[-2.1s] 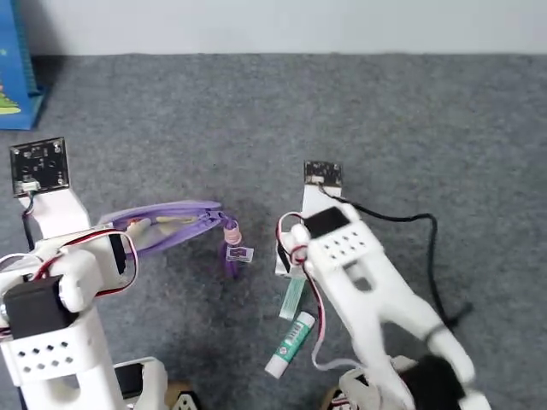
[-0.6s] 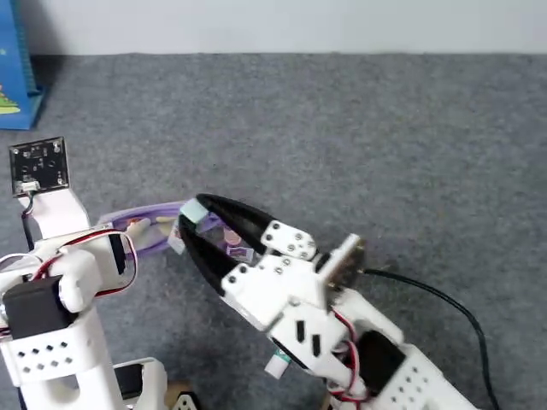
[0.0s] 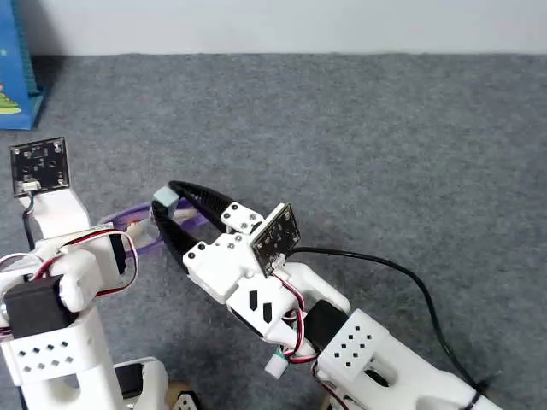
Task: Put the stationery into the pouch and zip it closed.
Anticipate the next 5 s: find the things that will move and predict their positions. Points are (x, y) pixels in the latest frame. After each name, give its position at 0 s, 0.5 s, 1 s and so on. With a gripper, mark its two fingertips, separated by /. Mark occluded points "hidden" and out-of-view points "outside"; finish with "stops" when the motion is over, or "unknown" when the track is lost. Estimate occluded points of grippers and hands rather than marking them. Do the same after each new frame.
mint green eraser: (160, 213) (145, 229) stops
green and white glue stick: (290, 345) (290, 345) (290, 345) (290, 345) (289, 345) (291, 348) (298, 352) (305, 330) (299, 282) (239, 242) (174, 210)
right gripper: (155, 202)/(170, 183) (220, 239)/(235, 212) (285, 307)/(310, 295) (284, 319)/(314, 307) (281, 332)/(313, 322) (281, 336)/(309, 328) (287, 333)/(306, 329) (292, 311)/(312, 306) (286, 266)/(309, 256) (232, 233)/(257, 218) (168, 208)/(191, 186)

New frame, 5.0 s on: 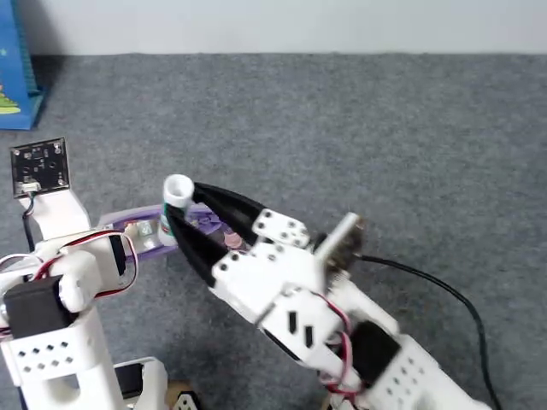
purple mesh zipper pouch: (161, 228) (161, 229) (162, 230) (162, 230) (162, 229) (159, 227) (214, 208) (268, 226) (283, 225) (284, 223) (282, 217)
mint green eraser: (145, 229) hidden hidden hidden hidden hidden hidden (246, 207) (250, 203) hidden (250, 201)
green and white glue stick: (174, 210) (157, 222) (144, 231) (144, 231) (144, 230) (143, 226) hidden (252, 225) (254, 221) stops
orange pen: hidden hidden hidden hidden hidden hidden hidden (288, 212) (291, 206) (291, 204) (290, 199)
pale yellow pen: (175, 223) (176, 224) (177, 225) (177, 225) (177, 224) (175, 226) hidden (234, 242) (238, 234) stops
left gripper: (99, 232)/(106, 231) (99, 232)/(106, 231) (99, 232)/(106, 231) (99, 232)/(106, 231) (99, 232)/(106, 231) (98, 225)/(105, 224) (176, 191)/(223, 202) (202, 184)/(258, 201) (197, 220)/(242, 256) (229, 260)/(263, 297) (252, 261)/(275, 284)
right gripper: (168, 208)/(191, 186) (165, 209)/(192, 182) (171, 216)/(201, 186) (212, 244)/(241, 221) (227, 232)/(244, 223) (233, 263)/(248, 255) (238, 302)/(253, 292) (252, 302)/(266, 293) (270, 283)/(285, 275) (275, 278)/(290, 271) (280, 272)/(294, 265)

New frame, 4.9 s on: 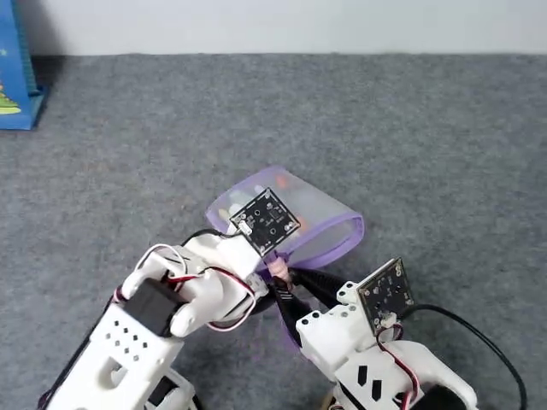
purple mesh zipper pouch: (284, 223) (277, 196) (272, 198) (265, 197) (259, 192) (257, 191) (258, 192) (272, 199) (292, 209) (312, 220) (302, 229)
mint green eraser: (250, 202) (246, 193) hidden hidden hidden hidden hidden hidden hidden (282, 215) (262, 215)
green and white glue stick: (254, 220) (250, 210) (243, 213) (238, 215) hidden hidden hidden hidden hidden (278, 225) (259, 227)
orange pen: (291, 204) (283, 179) (279, 184) (273, 183) (268, 179) (266, 177) (266, 179) (276, 186) (292, 195) (308, 204) (294, 210)
cream pen with white cap: (276, 213) (270, 192) (266, 195) (262, 196) (258, 195) (257, 193) (257, 195) (268, 201) (284, 207) (300, 213) (287, 217)
pale yellow pen: (238, 231) (242, 223) hidden hidden hidden hidden hidden hidden hidden (289, 237) (269, 242)
left gripper: (250, 265)/(277, 292) (260, 248)/(268, 253) (248, 248)/(255, 252) (237, 245)/(244, 250) (233, 242)/(240, 246) (232, 241)/(239, 245) (233, 241)/(240, 245) (233, 241)/(241, 245) (231, 240)/(239, 244) (229, 240)/(237, 244) (211, 237)/(230, 242)
right gripper: (275, 278)/(290, 271) (300, 250)/(312, 244) (300, 248)/(309, 244) (279, 262)/(301, 246) (242, 286)/(280, 246) (239, 274)/(260, 246) (259, 245)/(274, 232) (299, 222)/(317, 213) (345, 206)/(365, 199) (391, 191)/(412, 185) (388, 199)/(413, 192)

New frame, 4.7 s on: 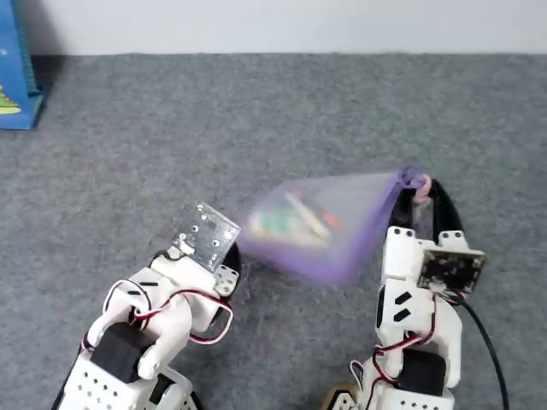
purple mesh zipper pouch: (320, 224) (290, 232) (260, 240) (246, 246) stops
mint green eraser: (282, 215) (248, 214) (215, 214) (205, 213) stops
green and white glue stick: (278, 225) (246, 228) (214, 231) (204, 232) stops
orange pen: (315, 208) (281, 211) (247, 215) (238, 218) stops
cream pen with white cap: (307, 215) (274, 218) (240, 222) (230, 225) stops
pale yellow pen: (289, 237) (256, 245) (223, 253) (212, 257) stops
left gripper: (228, 240)/(236, 243) (200, 234)/(225, 241) (171, 229)/(215, 239) (156, 229)/(203, 235) (147, 234)/(181, 238) (136, 242)/(151, 244) (132, 245)/(141, 247) (148, 271)/(155, 274) (150, 279)/(157, 281) (148, 281)/(155, 283) (146, 283)/(153, 284)
right gripper: (409, 184)/(432, 179) (375, 209)/(401, 201) (340, 233)/(370, 223) (333, 259)/(369, 246) (348, 268)/(375, 259) (361, 269)/(373, 264) (365, 268)/(374, 265) (358, 282)/(366, 279) (356, 289)/(363, 287) (355, 294)/(362, 292) (354, 298)/(362, 296)

